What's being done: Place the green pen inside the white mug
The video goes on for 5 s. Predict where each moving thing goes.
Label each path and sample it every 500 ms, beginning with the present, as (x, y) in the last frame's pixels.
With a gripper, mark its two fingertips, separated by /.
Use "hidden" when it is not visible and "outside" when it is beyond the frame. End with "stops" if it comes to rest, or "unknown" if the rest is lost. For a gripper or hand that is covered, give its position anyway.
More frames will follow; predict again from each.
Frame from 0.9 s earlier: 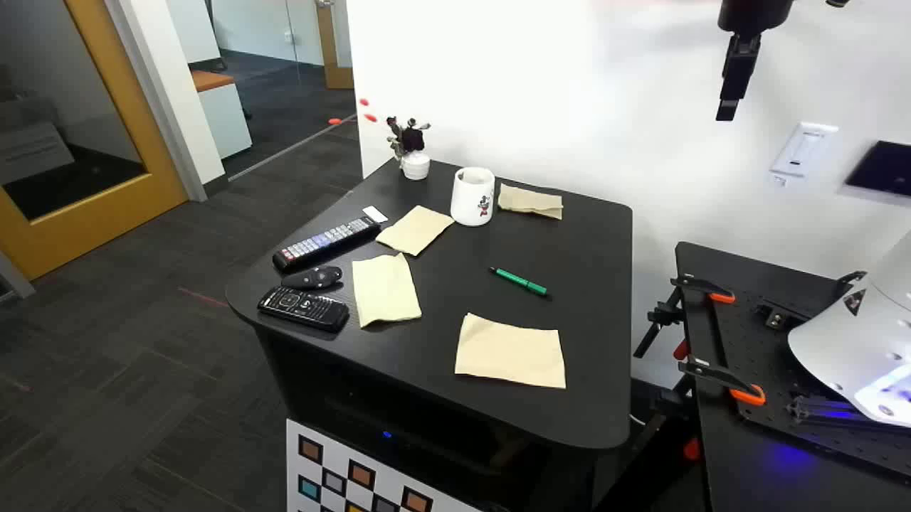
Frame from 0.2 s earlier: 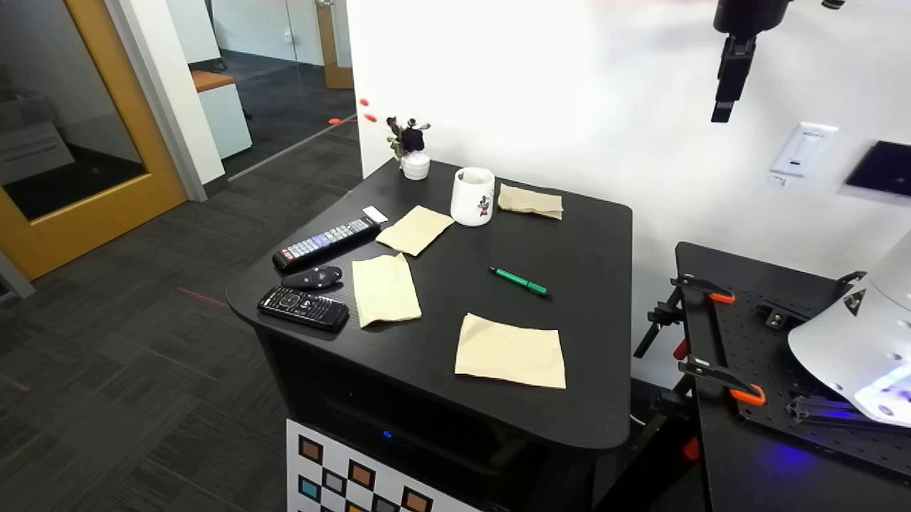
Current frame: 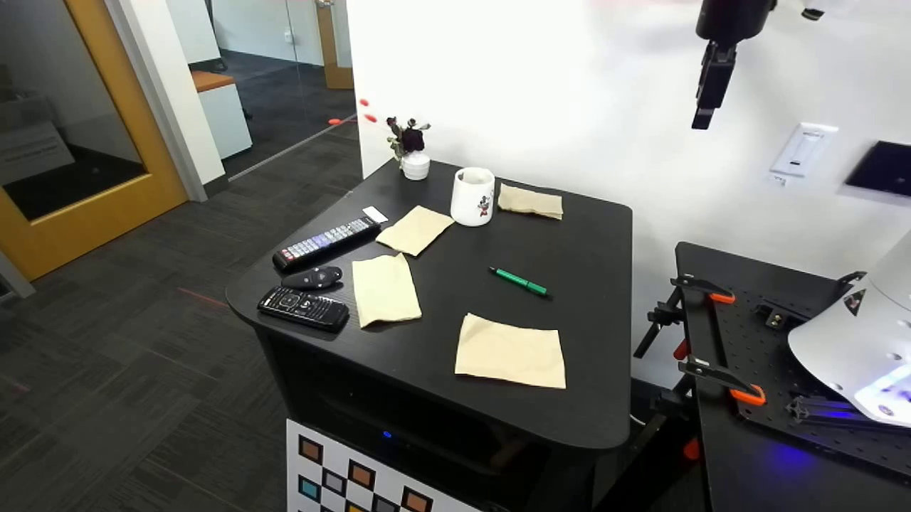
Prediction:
green pen: (520, 282) (520, 282) (520, 282) (520, 282) (520, 282) (520, 282) (520, 282) (520, 280) (520, 260) (519, 236) (520, 176)
gripper: (701, 98)/(699, 126) (648, 145)/(648, 173) (613, 185)/(611, 215) (589, 217)/(580, 246) (560, 234)/(547, 261) (534, 244)/(517, 269) (519, 259)/(501, 283) (511, 269)/(502, 282) (510, 271)/(507, 275) (505, 229)/(502, 232) (501, 171)/(498, 174)

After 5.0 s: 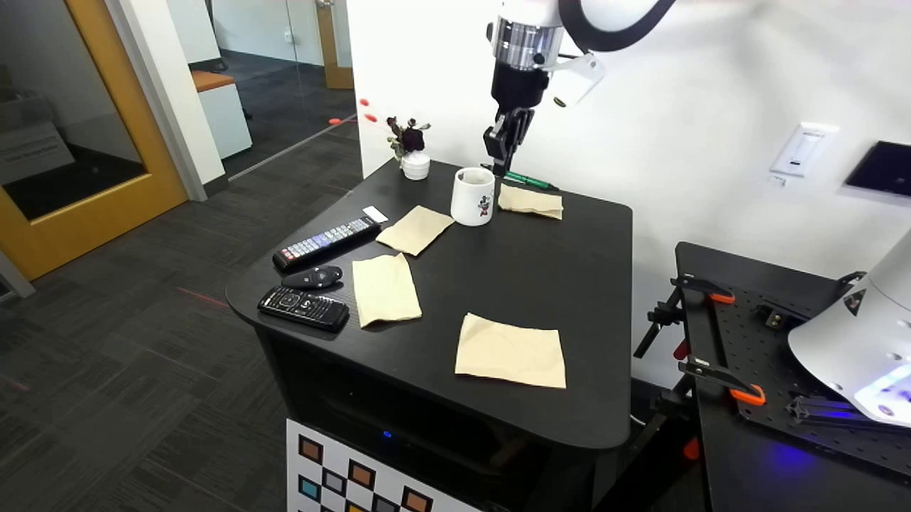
green pen: (520, 176) (518, 170) (515, 163) (510, 155) (494, 139) hidden hidden hidden hidden hidden hidden
gripper: (501, 171)/(498, 174) (497, 163)/(495, 166) (501, 156)/(497, 159) (498, 139)/(493, 143) (484, 113)/(479, 116) (488, 103)/(482, 104) (493, 110)/(487, 110) (490, 113)/(484, 114) (479, 116)/(474, 116) (473, 131)/(468, 132) (473, 146)/(465, 147)

